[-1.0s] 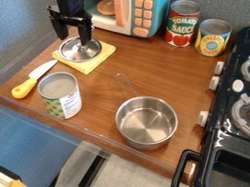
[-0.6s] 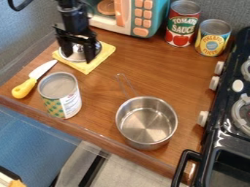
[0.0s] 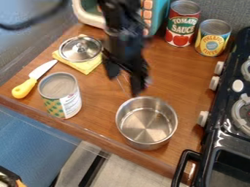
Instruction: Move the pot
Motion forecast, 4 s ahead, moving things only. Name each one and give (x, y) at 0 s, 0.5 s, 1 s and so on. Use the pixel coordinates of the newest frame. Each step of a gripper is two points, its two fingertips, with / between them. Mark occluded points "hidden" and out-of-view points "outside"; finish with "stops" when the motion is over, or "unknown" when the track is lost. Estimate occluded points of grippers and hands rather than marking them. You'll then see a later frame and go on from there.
small steel pot with wire handle: (146, 121) (146, 121) (146, 121) (139, 121) (137, 110) (147, 85) (152, 67) (152, 62) (153, 62)
black robot gripper: (112, 78)/(135, 96) (144, 112)/(170, 135) (154, 128)/(177, 151) (150, 140)/(160, 150) (151, 128)/(156, 133) (163, 95)/(169, 99) (170, 76)/(175, 80) (169, 73)/(176, 78) (166, 73)/(179, 84)

